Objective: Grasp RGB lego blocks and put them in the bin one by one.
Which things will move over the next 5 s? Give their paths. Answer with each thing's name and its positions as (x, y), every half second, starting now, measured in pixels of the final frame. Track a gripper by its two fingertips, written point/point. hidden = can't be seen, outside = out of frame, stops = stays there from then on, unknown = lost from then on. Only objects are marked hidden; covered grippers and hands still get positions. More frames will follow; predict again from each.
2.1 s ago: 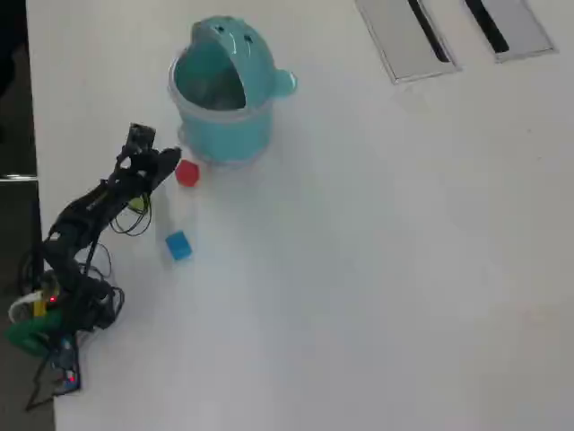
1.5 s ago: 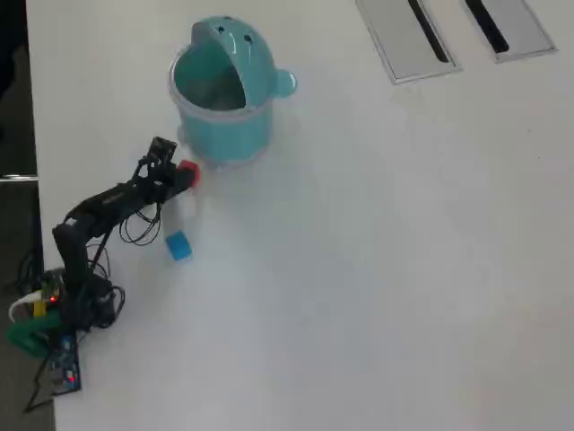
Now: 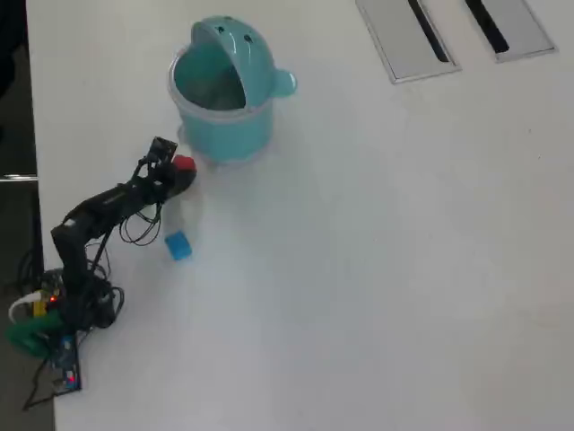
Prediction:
red block: (184, 167) (180, 130) (176, 93) (185, 72) (235, 107) hidden hidden hidden hidden hidden hidden
gripper: (179, 166)/(187, 169) (166, 132)/(175, 135) (155, 61)/(165, 63) (172, 62)/(182, 64) (166, 61)/(184, 65) (137, 95)/(156, 98) (109, 134)/(127, 134) (108, 177)/(126, 175) (114, 187)/(131, 184) (128, 193)/(145, 190) (134, 191)/(146, 190)

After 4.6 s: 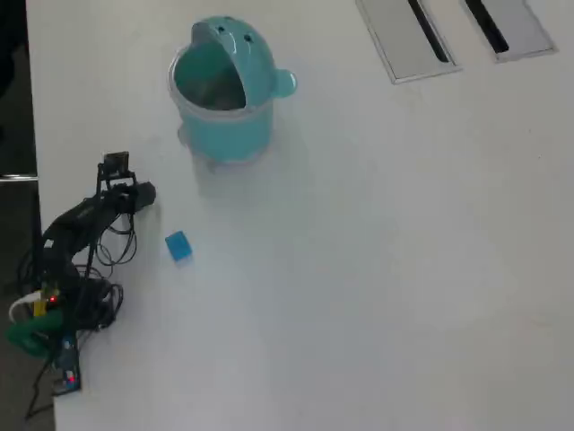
green block: hidden hidden hidden (138, 144) (142, 88) (169, 66) hidden hidden hidden hidden hidden
gripper: (129, 194)/(146, 192) (134, 195)/(145, 194) (135, 192)/(145, 192) (124, 129)/(134, 130) (118, 65)/(129, 66) (170, 68)/(179, 71) (188, 63)/(204, 69) (175, 107)/(192, 112) (165, 163)/(181, 169) (159, 197)/(174, 204) (164, 221)/(178, 229)

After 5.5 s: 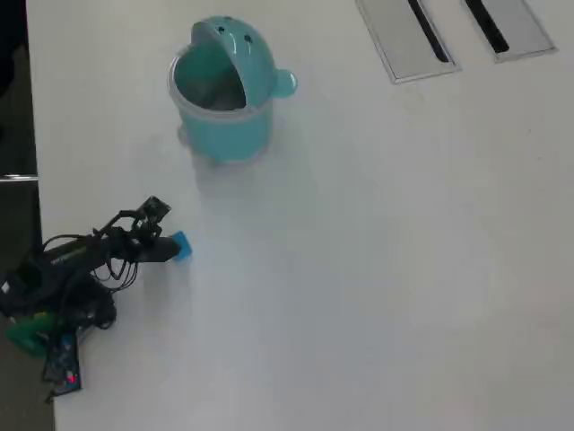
blue block: (178, 245) (180, 247) (189, 251) (198, 249) (199, 246) (199, 245) (200, 247) hidden hidden (161, 198) (138, 99)
gripper: (159, 236)/(173, 245) (165, 236)/(178, 244) (174, 230)/(186, 239) (165, 235)/(178, 244) (169, 237)/(181, 246) (181, 232)/(193, 239) (188, 234)/(200, 239) (191, 237)/(204, 242) (195, 242)/(203, 245) (176, 198)/(184, 198) (124, 92)/(134, 92)

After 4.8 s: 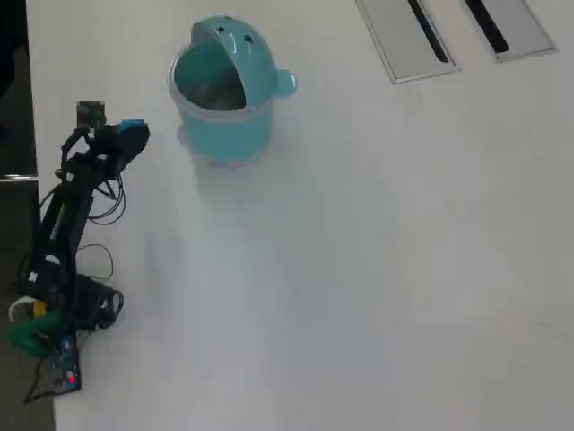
blue block: (133, 128) (146, 54) hidden hidden hidden hidden hidden hidden hidden hidden hidden
gripper: (128, 127)/(138, 127) (130, 27)/(141, 28) (192, 53)/(201, 55) (186, 47)/(203, 52) (169, 70)/(187, 78) (172, 89)/(190, 103) (180, 115)/(194, 133) (180, 143)/(191, 159) (191, 178)/(199, 192) (195, 213)/(202, 227) (190, 232)/(196, 246)

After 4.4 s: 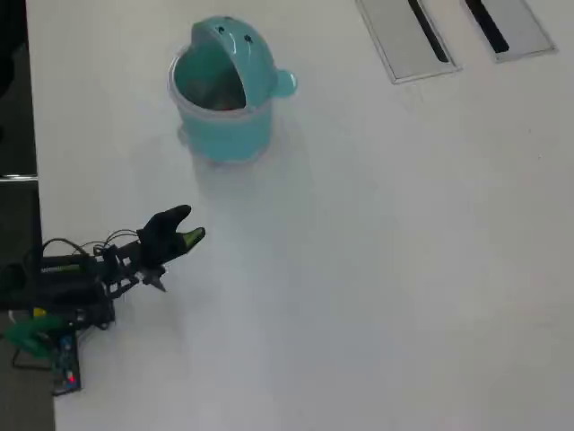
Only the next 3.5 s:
gripper: (196, 208)/(202, 222) (192, 230)/(198, 243) (191, 239)/(196, 252) (198, 254)/(196, 268) (199, 269)/(193, 282) (196, 273)/(189, 285) (195, 270)/(187, 281) (194, 267)/(186, 278)

